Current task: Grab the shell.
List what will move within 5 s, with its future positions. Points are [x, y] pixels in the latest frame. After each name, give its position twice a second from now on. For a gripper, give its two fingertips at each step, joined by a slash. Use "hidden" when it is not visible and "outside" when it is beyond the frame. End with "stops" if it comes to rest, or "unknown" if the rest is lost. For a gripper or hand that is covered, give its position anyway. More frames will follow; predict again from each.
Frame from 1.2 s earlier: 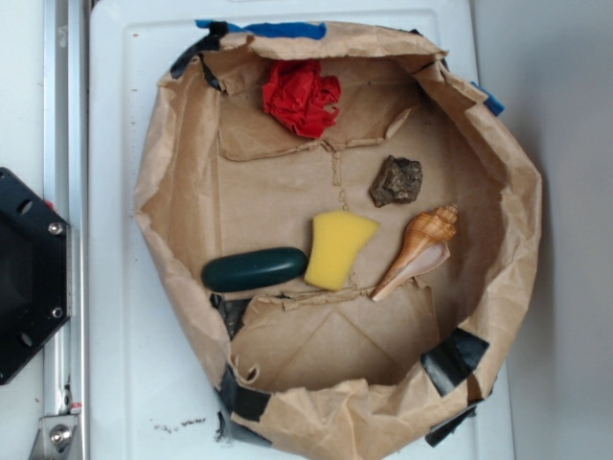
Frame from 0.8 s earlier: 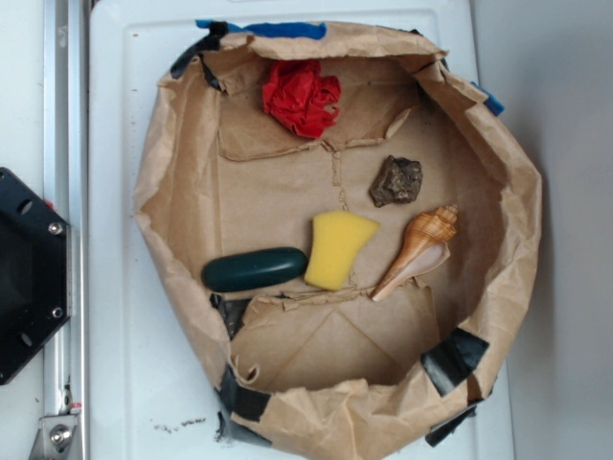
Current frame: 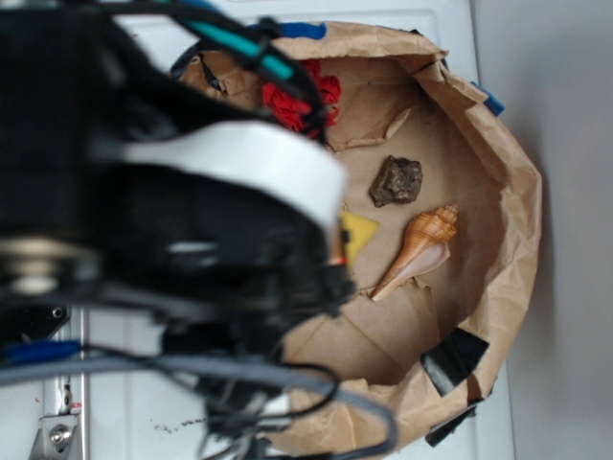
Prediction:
orange spiral shell: [421, 248] [421, 248] [421, 248] hidden hidden hidden hidden hidden hidden [426, 250] [438, 248]
yellow sponge: [337, 248] hidden hidden [337, 248] [339, 251] [340, 252] [339, 252] [333, 253] [326, 255] [321, 257] [321, 256]
dark green oblong object: hidden hidden hidden [254, 269] [254, 267] [255, 266] [255, 267] [255, 266] [256, 261] [257, 257] [256, 255]
robot's right gripper: [272, 221]/[281, 352] [298, 209]/[308, 337] [321, 207]/[333, 325] [388, 211]/[402, 304] [397, 238]/[418, 324] [405, 247]/[426, 333] [404, 248]/[425, 334] [344, 231]/[372, 309] [358, 222]/[400, 292] [408, 223]/[446, 294] [430, 229]/[458, 280]

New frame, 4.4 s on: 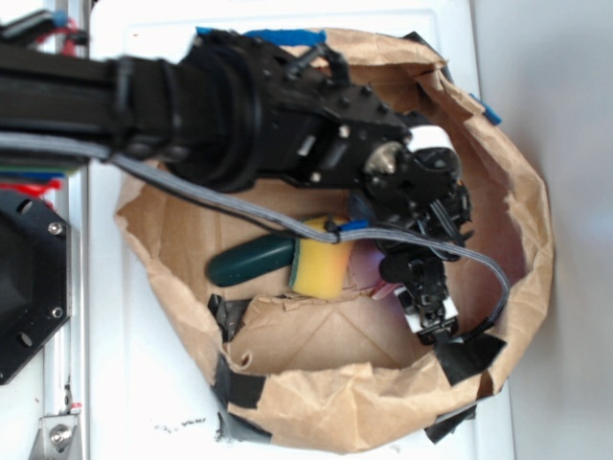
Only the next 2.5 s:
orange spiral shell: [423, 251] [436, 248] [448, 245] [408, 275] [377, 284] [389, 309]
yellow sponge: [321, 257] [321, 256] [321, 256] [315, 258] [300, 265] [300, 265]
robot's right gripper: [399, 224]/[437, 294] [430, 228]/[459, 282] [428, 233]/[451, 279] [388, 259]/[406, 308] [360, 266]/[374, 324] [358, 271]/[365, 335]

